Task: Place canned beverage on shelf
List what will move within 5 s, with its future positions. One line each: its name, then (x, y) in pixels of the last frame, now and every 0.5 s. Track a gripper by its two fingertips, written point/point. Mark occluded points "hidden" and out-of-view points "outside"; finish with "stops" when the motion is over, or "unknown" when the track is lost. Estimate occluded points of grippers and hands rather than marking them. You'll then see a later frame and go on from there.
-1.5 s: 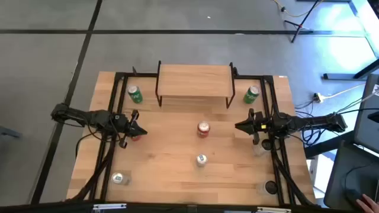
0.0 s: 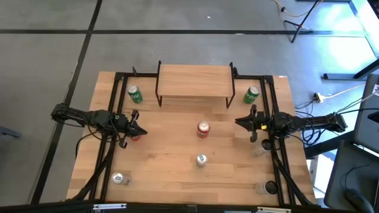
red soda can: (203, 130) (203, 130) (203, 130) (203, 130) (203, 130) (203, 130) (203, 130) (203, 129) (205, 116) (210, 87) (220, 70)
robot's left gripper: (147, 134)/(147, 134) (149, 121)/(149, 121) (139, 108)/(139, 108) (138, 97)/(138, 97) (138, 96)/(138, 96) (138, 97)/(138, 97) (139, 97)/(139, 97) (139, 98)/(139, 98) stops
robot's right gripper: (235, 121)/(235, 120) (239, 111)/(239, 110) (244, 100)/(244, 99) (230, 96)/(231, 95) (203, 117)/(207, 109) (198, 124)/(204, 113) (197, 130)/(204, 119) (200, 130)/(204, 122) (197, 120)/(201, 111) (208, 87)/(212, 78) (218, 68)/(223, 61)

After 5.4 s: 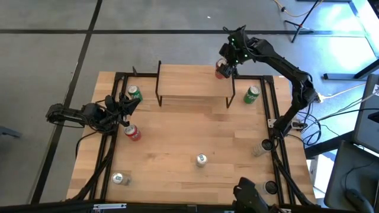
red soda can: (133, 133) (133, 133) (133, 133) (133, 133) (133, 133) (133, 133) (133, 133) (133, 133) (133, 133) (137, 133) (149, 130)
robot's left gripper: (140, 100)/(140, 100) (140, 100)/(140, 100) (140, 99)/(140, 99) (142, 100)/(142, 106) (141, 108)/(140, 118) (136, 113)/(137, 126) (127, 115)/(132, 127) (127, 121)/(134, 132) (128, 126)/(135, 136) (134, 129)/(137, 137) (148, 124)/(149, 133)
robot's right gripper: (218, 69)/(222, 62) (216, 71)/(221, 61) (219, 66)/(225, 55) (210, 76)/(215, 62) (202, 90)/(208, 75) (199, 95)/(205, 80) (197, 100)/(202, 84) (197, 100)/(202, 85) (197, 100)/(202, 85) (196, 103)/(201, 87) (182, 123)/(185, 108)

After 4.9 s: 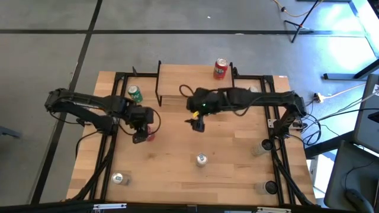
red soda can: (146, 133) (159, 119) (165, 117) (168, 117) (173, 115) (190, 103) (208, 88) (214, 84) (216, 83) stops
robot's left gripper: (146, 126)/(147, 135) (156, 111)/(156, 121) (162, 110)/(161, 120) (166, 111)/(165, 121) (165, 104)/(165, 118) (153, 97)/(154, 111) (150, 100)/(152, 113) (153, 100)/(155, 112) (153, 97)/(157, 109) stops
robot's right gripper: (185, 121)/(188, 105) (171, 122)/(173, 107) (163, 123)/(166, 109) (164, 123)/(166, 113) (167, 121)/(169, 111) (185, 108)/(187, 97) (207, 88)/(211, 80) (211, 85)/(216, 78) (213, 85)/(218, 77) (214, 86)/(220, 76) (219, 81)/(225, 71)

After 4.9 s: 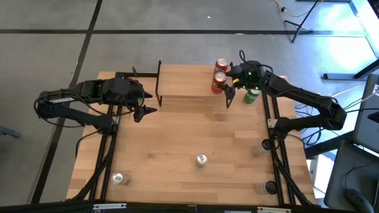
green soda can: hidden hidden hidden (135, 94) (135, 94) (135, 94) (134, 92) (145, 84) (176, 80) (195, 82) (197, 83)
robot's left gripper: (153, 97)/(157, 109) (153, 95)/(157, 107) (142, 84)/(153, 92) (129, 85)/(143, 87) (127, 86)/(140, 89) (129, 93)/(140, 95) (129, 90)/(138, 93) (135, 81)/(143, 84) (171, 78)/(177, 84) (188, 80)/(194, 87) (190, 74)/(196, 81)
robot's right gripper: (217, 84)/(224, 74) (226, 76)/(233, 65) (234, 73)/(241, 61) (232, 76)/(238, 63) (232, 76)/(238, 63) (232, 76)/(237, 63) (228, 78)/(234, 66) (227, 79)/(232, 66) (220, 73)/(224, 64) (209, 75)/(210, 73) (203, 82)/(203, 81)

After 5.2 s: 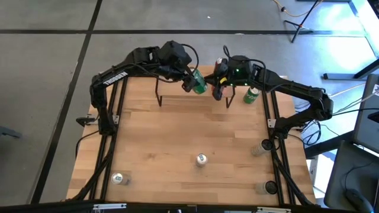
green soda can: (198, 82) (196, 77) (197, 78) (200, 77) (202, 76) stops
robot's left gripper: (190, 73)/(197, 79) (187, 68)/(195, 73) (191, 74)/(199, 78) (196, 68)/(204, 74) (197, 72)/(204, 77) (197, 70)/(205, 76) (198, 70)/(207, 76) (198, 69)/(206, 76) (201, 67)/(209, 75) (202, 67)/(209, 74) (202, 62)/(209, 70)
robot's right gripper: (203, 82)/(204, 81) (224, 68)/(225, 66) (226, 74)/(227, 72) (226, 75)/(227, 74) stops

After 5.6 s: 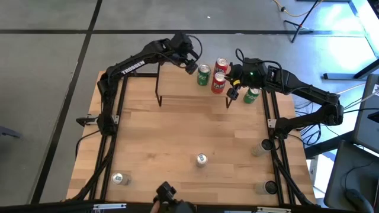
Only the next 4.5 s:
green soda can: (252, 95) (252, 95) (252, 95) (252, 95) (252, 95) (252, 95) (252, 95) (251, 95) (247, 97) (234, 106)
robot's left gripper: (186, 57)/(194, 64) (192, 68)/(199, 76) (196, 68)/(202, 77) (187, 69)/(191, 79) (169, 68)/(173, 78) (164, 67)/(166, 77) stops
robot's right gripper: (225, 77)/(226, 76) (225, 77)/(226, 76) (225, 77)/(226, 76) (244, 76)/(245, 75) (250, 86)/(254, 84) (247, 89)/(262, 86) (248, 92)/(262, 92) (249, 93)/(258, 92) (246, 95)/(256, 93) (225, 104)/(232, 98)

